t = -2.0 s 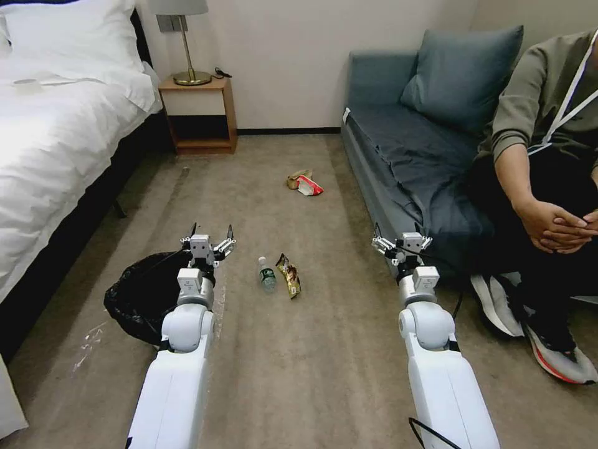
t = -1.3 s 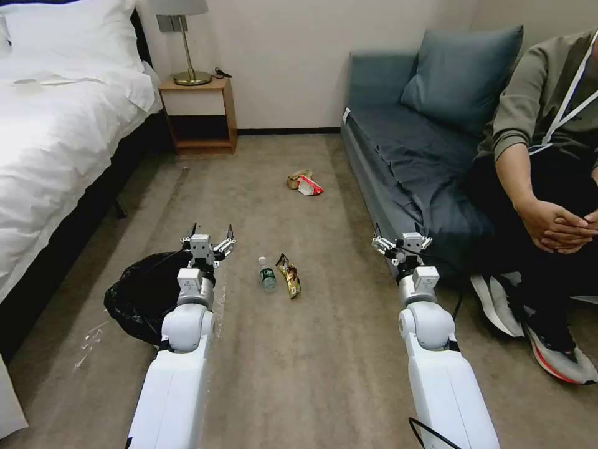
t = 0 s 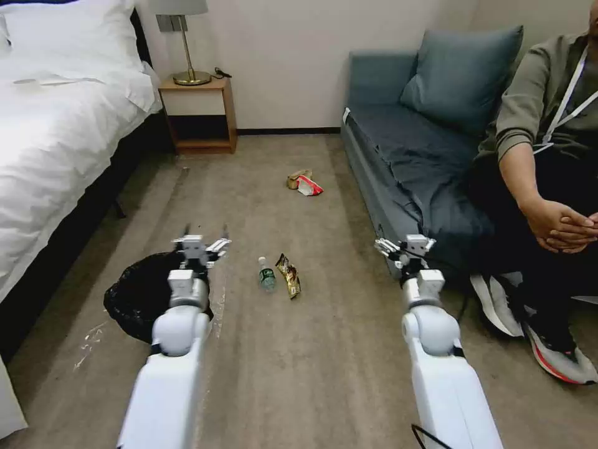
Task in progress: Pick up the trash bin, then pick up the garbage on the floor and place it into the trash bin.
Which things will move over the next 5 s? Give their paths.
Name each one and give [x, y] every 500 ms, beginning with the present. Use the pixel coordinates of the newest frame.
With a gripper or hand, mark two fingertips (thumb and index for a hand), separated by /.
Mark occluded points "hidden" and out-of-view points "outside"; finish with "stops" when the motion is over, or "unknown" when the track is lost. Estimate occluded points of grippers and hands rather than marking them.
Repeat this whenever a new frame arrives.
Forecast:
trash bin with black liner: [161, 302] [161, 302] [161, 302] [161, 302] [161, 302] [161, 302] [161, 303] [159, 302] [151, 291] [143, 271] [147, 268]
human hand on the left: [592, 223]/[597, 233] [592, 224]/[597, 234] [590, 223]/[597, 233] [588, 223]/[596, 233] [587, 223]/[596, 233] [586, 223]/[596, 233] [585, 223]/[596, 233] [587, 221]/[596, 234] [597, 219]/[596, 240] [597, 230]/[592, 252] [597, 238]/[593, 254]
robot's left gripper: [186, 229]/[224, 228] [126, 225]/[174, 221] [145, 240]/[189, 243] [93, 270]/[137, 250] [95, 320]/[126, 287] [109, 333]/[135, 301] [128, 325]/[141, 309] [129, 323]/[130, 322] [104, 298]/[105, 297] [90, 271]/[92, 270] [95, 272]/[96, 272]
robot's right gripper: [419, 226]/[380, 226] [474, 242]/[425, 239] [429, 253]/[385, 260] [425, 258]/[382, 265] [425, 258]/[382, 265] [422, 263]/[379, 271] [422, 265]/[379, 274] [422, 266]/[379, 275] [431, 261]/[387, 267] [438, 256]/[392, 257] [439, 260]/[394, 261]

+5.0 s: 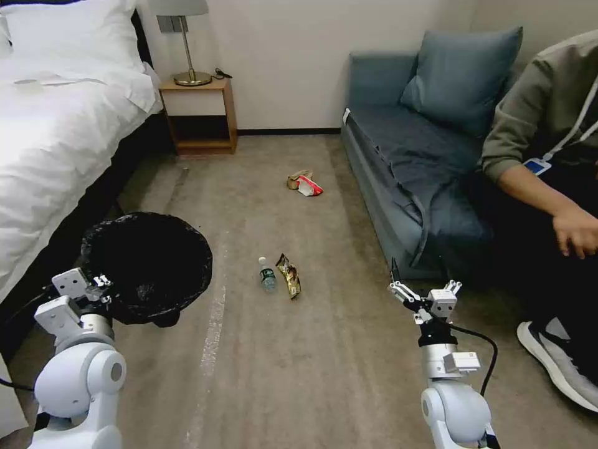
trash bin with black liner: [147, 268] [145, 269] [144, 270] [145, 270] [146, 269] [146, 267] [147, 267] [148, 267] [151, 269] [160, 271] [166, 275]
gold snack wrapper: [290, 277] [290, 277] [291, 283] [291, 295] [291, 308] [291, 321] [290, 334] [290, 348] [290, 359] [290, 363] [290, 367]
plastic bottle with green label: [267, 275] [267, 275] [267, 282] [267, 293] [265, 306] [264, 319] [263, 332] [261, 346] [261, 356] [260, 360] [260, 364]
human hand on the left: [597, 238]/[593, 254] [597, 252]/[594, 270] outside outside outside outside outside outside outside outside outside
robot's left gripper: [95, 272]/[96, 272] [92, 273]/[94, 273] [92, 275]/[93, 274] [91, 273]/[93, 272] [93, 271]/[95, 271] [94, 271]/[96, 271] [96, 271]/[98, 271] [97, 269]/[99, 269] [95, 273]/[97, 272] [97, 274]/[99, 273] [113, 275]/[115, 274]
robot's right gripper: [439, 260]/[394, 261] [437, 261]/[392, 262] [432, 264]/[387, 267] [432, 264]/[388, 267] [433, 265]/[388, 268] [433, 267]/[389, 269] [425, 268]/[382, 270] [425, 267]/[382, 270] [423, 267]/[380, 271] [413, 259]/[370, 268] [355, 272]/[323, 290]

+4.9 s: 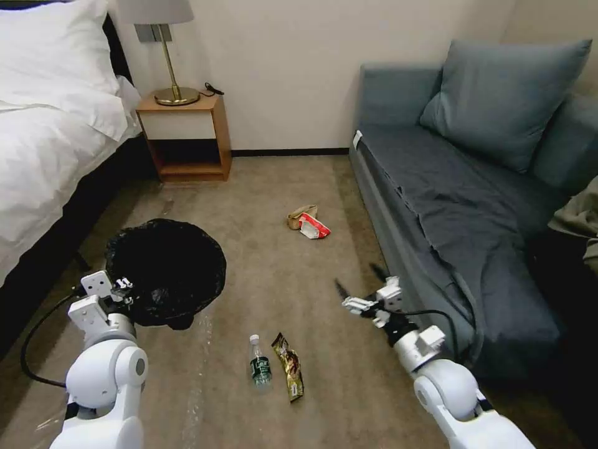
trash bin with black liner: [166, 273] [165, 280] [163, 290] [161, 297] [159, 299] [157, 300] [157, 299] [160, 299] [163, 300] [167, 298] [170, 298]
gold snack wrapper: [290, 367] [290, 367] [290, 367] [290, 367] [300, 362] [300, 360] [300, 363] [302, 361] [289, 321] [221, 255] [194, 260]
robot's left gripper: [115, 275]/[117, 274] [113, 283]/[115, 282] [117, 293]/[119, 292] [112, 301]/[114, 301] [109, 304]/[111, 303] [108, 304]/[109, 303] [108, 304]/[110, 303] [111, 302]/[113, 301] [116, 304]/[117, 304] [119, 303]/[121, 302] [122, 301]/[123, 301]
robot's right gripper: [382, 261]/[345, 275] [318, 308]/[294, 330] [298, 333]/[273, 350] [287, 348]/[263, 367] [299, 344]/[276, 362] [306, 348]/[283, 365] [298, 354]/[287, 362] [293, 357]/[293, 357] [280, 317]/[280, 317] [216, 230]/[216, 230] [165, 249]/[165, 250]

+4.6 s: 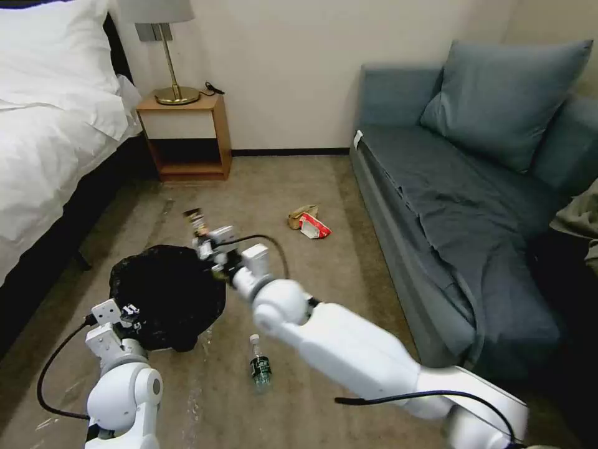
gold snack wrapper: [206, 240] [191, 265] [177, 290] [171, 309] [177, 318] [173, 316] [173, 315] [174, 319] stops
plastic bottle with green label: [260, 364] hidden hidden hidden [260, 364] [260, 364] [260, 364] [257, 364] [247, 365] [249, 362] [252, 323]
robot's right gripper: [197, 235]/[197, 235] [162, 254]/[162, 254] [163, 271]/[154, 276] [173, 258]/[143, 276] [255, 234]/[222, 248] [274, 281]/[244, 293] [268, 337]/[238, 350] [263, 357]/[233, 373] [261, 362]/[232, 378] [258, 362]/[240, 372] [259, 350]/[253, 353]

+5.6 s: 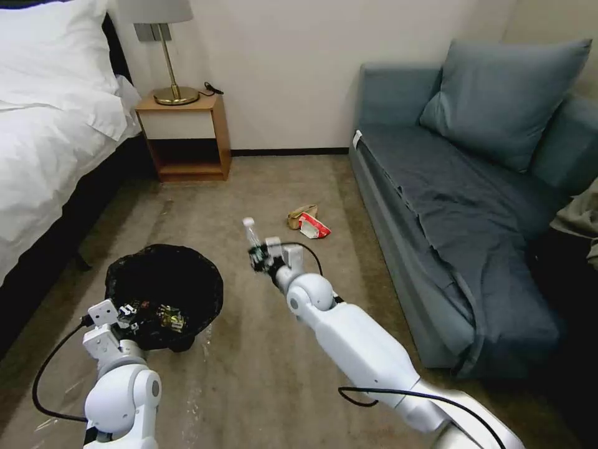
trash bin with black liner: [164, 297] [168, 298] [172, 298] [176, 296] [181, 291] [187, 285] stops
gold snack wrapper: [171, 318] [175, 319] [179, 319] [183, 317] [187, 309] [191, 302] [191, 301] [191, 301] [190, 299] stops
plastic bottle with green label: [256, 246] [226, 258] [196, 270] [181, 282] [189, 291] [196, 301] [197, 304] [196, 303] [197, 301] stops
robot's left gripper: [117, 303]/[118, 302] [122, 303]/[124, 302] [126, 304]/[128, 303] [128, 303]/[130, 302] [129, 297]/[131, 296] [138, 283]/[139, 283] [142, 282]/[143, 281] [140, 283]/[142, 283] [139, 282]/[141, 282] stops
robot's right gripper: [258, 253]/[252, 254] [193, 253]/[185, 255] [181, 277]/[172, 282] [195, 277]/[166, 293] [255, 221]/[218, 231] [380, 226]/[342, 225] [391, 247]/[353, 246] [385, 250]/[348, 250] [380, 253]/[344, 254] [378, 254]/[342, 255] [373, 257]/[338, 259]

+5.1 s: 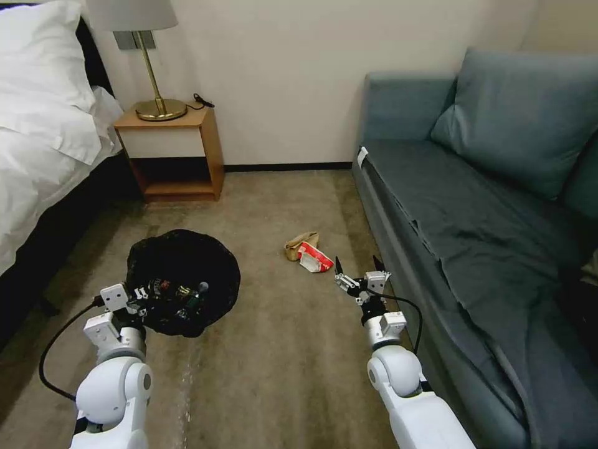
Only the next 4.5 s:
robot's right gripper: [373, 257]/[337, 259] [370, 257]/[335, 260] [368, 257]/[333, 261] [367, 257]/[332, 260] [365, 259]/[331, 263] [363, 260]/[328, 265] [341, 272]/[310, 285] [331, 297]/[307, 314] [332, 319]/[310, 337] [333, 333]/[313, 353]

